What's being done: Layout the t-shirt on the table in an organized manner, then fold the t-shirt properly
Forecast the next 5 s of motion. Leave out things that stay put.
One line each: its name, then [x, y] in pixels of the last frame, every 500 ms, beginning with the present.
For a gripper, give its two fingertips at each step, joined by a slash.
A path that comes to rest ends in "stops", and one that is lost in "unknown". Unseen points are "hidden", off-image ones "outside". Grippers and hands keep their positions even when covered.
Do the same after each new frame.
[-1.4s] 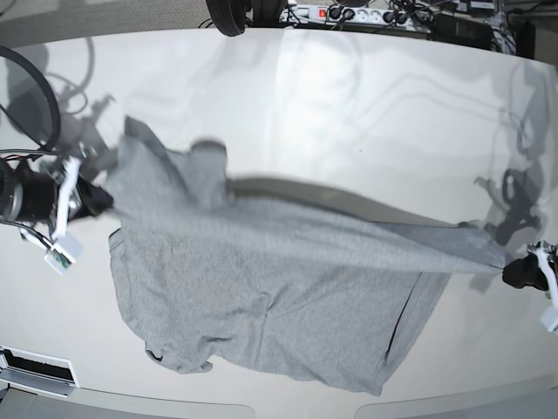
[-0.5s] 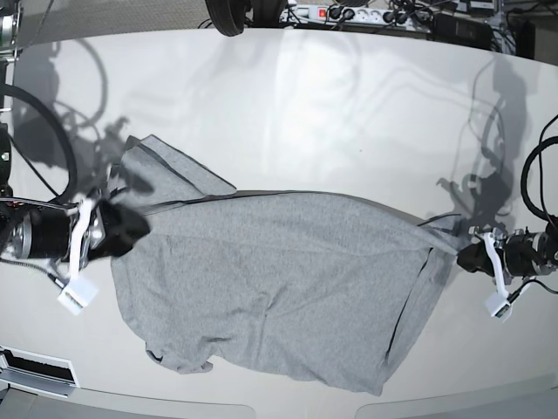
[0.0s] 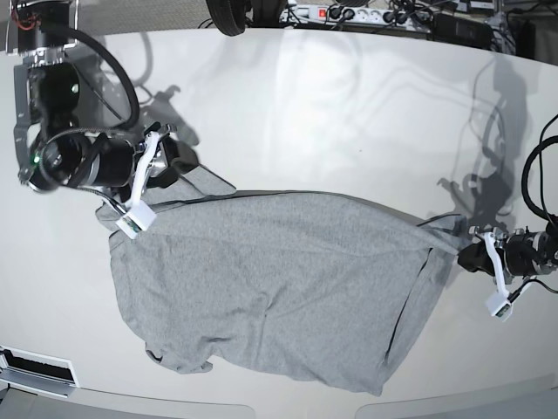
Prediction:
grey t-shirt: [271, 276] [271, 278] [271, 279] [273, 282] [276, 286] [272, 264] [268, 242] [271, 215] [276, 197] [280, 187] [301, 177]
robot's left gripper: [469, 264]/[468, 263] [468, 264]/[468, 264] [469, 262]/[468, 262] [468, 263]/[467, 263] [488, 264]/[487, 263] [489, 255]/[488, 255] [481, 216]/[481, 216] [469, 160]/[469, 160] [498, 117]/[497, 117] [500, 100]/[500, 99] [534, 95]/[533, 95]
robot's right gripper: [197, 162]/[179, 178] [199, 139]/[175, 163] [180, 161]/[152, 180] [136, 190]/[134, 191] [126, 202]/[124, 204] [134, 129]/[134, 131] [119, 112]/[119, 114] [127, 27]/[126, 29] [111, 13]/[111, 15] [119, 2]/[113, 28] [128, 151]/[114, 178]

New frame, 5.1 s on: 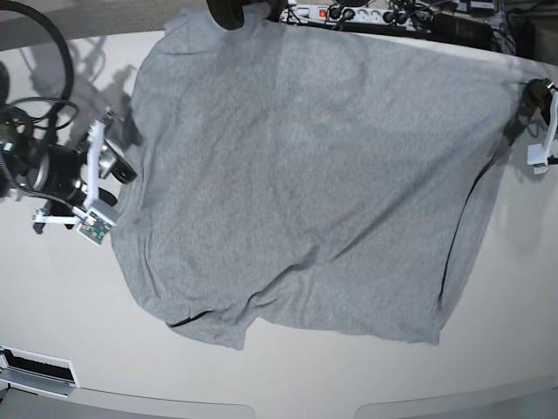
grey t-shirt: [306, 175] [304, 175] [302, 175] [300, 175] [300, 176] [299, 177] [290, 184] [285, 188] [288, 188] stops
robot's left gripper: [538, 94]/[538, 93] [518, 96]/[517, 95] [516, 96]/[516, 95] [503, 96]/[503, 96] [504, 97]/[503, 96] [507, 109]/[506, 109] [541, 172]/[540, 172] [524, 143]/[524, 143] [508, 146]/[507, 146] [505, 159]/[504, 159] [503, 162]/[503, 162]
robot's right gripper: [138, 174]/[121, 198] [150, 237]/[135, 242] [141, 229]/[140, 229] [101, 226]/[100, 226] [115, 277]/[114, 277] [154, 248]/[153, 248] [128, 235]/[127, 235] [167, 228]/[165, 228] [206, 286]/[195, 293] [212, 162]/[203, 173] [145, 69]/[134, 72]

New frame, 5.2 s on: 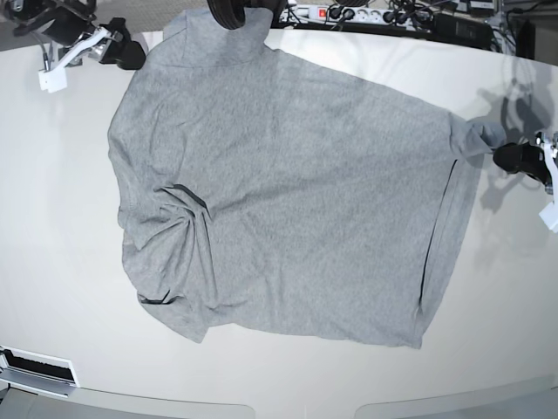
grey t-shirt: [290, 188] [290, 188] [287, 184] [279, 175] [271, 165] [269, 151] [273, 139] [277, 133] [279, 134] [273, 140] [272, 150]
robot's left gripper: [503, 162]/[503, 161] [503, 161]/[503, 161] [503, 161]/[503, 161] [496, 146]/[495, 146] [489, 88]/[489, 87] [509, 64]/[509, 63] outside [535, 14]/[535, 13] [547, 28]/[547, 27] [508, 70]/[508, 68] [535, 108]/[534, 107]
robot's right gripper: [145, 68]/[124, 68] [167, 63]/[158, 57] [168, 59]/[167, 58] [135, 71]/[134, 72] [73, 66]/[71, 67] [77, 39]/[75, 40] [99, 25]/[97, 27] [98, 25]/[96, 26] [91, 22]/[89, 23] [91, 28]/[89, 29] [98, 35]/[96, 36]

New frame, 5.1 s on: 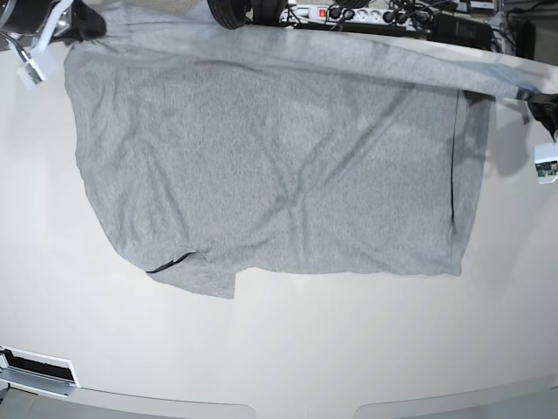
robot's left gripper: [538, 110]/[538, 109] [536, 129]/[535, 128] [528, 154]/[528, 153] [529, 185]/[520, 169] [551, 230]/[533, 204] [545, 215]/[527, 192] stops
robot's right gripper: [109, 34]/[107, 36] [105, 69]/[103, 70] [99, 98]/[97, 99] [107, 93]/[88, 105] [125, 79]/[101, 95] [141, 39]/[118, 46] [142, 48]/[121, 53] [155, 46]/[154, 47] [151, 42]/[144, 45] [137, 48]/[115, 54] [151, 40]/[145, 42]

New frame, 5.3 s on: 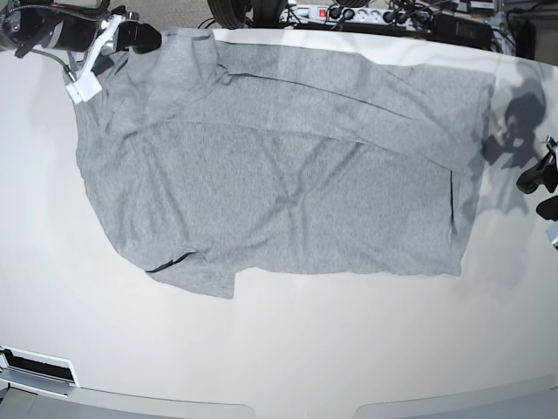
grey t-shirt: [274, 158] [274, 160] [274, 162] [274, 162] [274, 162] [274, 162] [273, 163] [273, 156] [270, 142] [266, 135] [265, 132]
robot's left gripper: [546, 213]/[528, 190] [547, 213]/[529, 190] [546, 213]/[528, 190] [541, 212]/[529, 194] [499, 147]/[499, 146] [456, 137]/[455, 137] [448, 113]/[447, 112] [434, 89]/[434, 89] [464, 62]/[464, 62] [475, 100]/[475, 99] [495, 130]/[494, 129]
robot's right gripper: [160, 46]/[158, 46] [157, 117]/[155, 118] [137, 180]/[135, 181] [136, 181]/[113, 193] [142, 124]/[141, 125] [146, 105]/[145, 106] [149, 94]/[148, 94] [124, 75]/[123, 75] [122, 64]/[121, 65] [126, 36]/[125, 37] [109, 78]/[108, 79]

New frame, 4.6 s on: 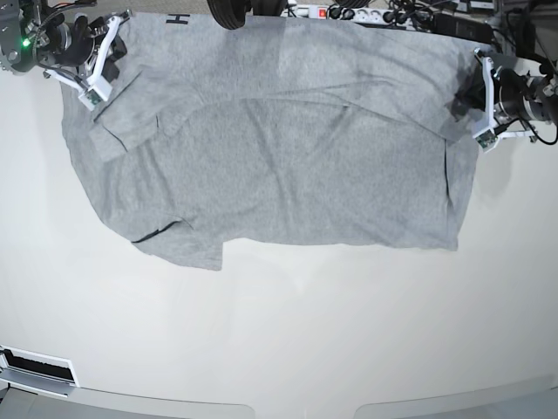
grey t-shirt: [265, 134] [265, 132] [265, 131] [265, 131] [265, 131] [266, 131] [268, 132] [276, 133] [278, 145] [276, 185] [274, 195]
robot's left gripper: [477, 97]/[476, 96] [502, 147]/[502, 147] [539, 208]/[527, 212] [489, 225]/[471, 228] [454, 226]/[437, 228] [452, 225]/[451, 225] [456, 225]/[454, 225] [465, 223]/[464, 224] [469, 228]/[468, 228] [482, 291]/[481, 292] [461, 271]/[460, 271]
robot's right gripper: [125, 37]/[124, 38] [105, 84]/[104, 85] [117, 92]/[116, 93] [117, 93]/[116, 94] [117, 97]/[116, 98] [112, 170]/[90, 180] [114, 237]/[97, 235] [125, 210]/[110, 207] [120, 246]/[118, 246] [105, 299]/[102, 299] [112, 287]/[110, 287]

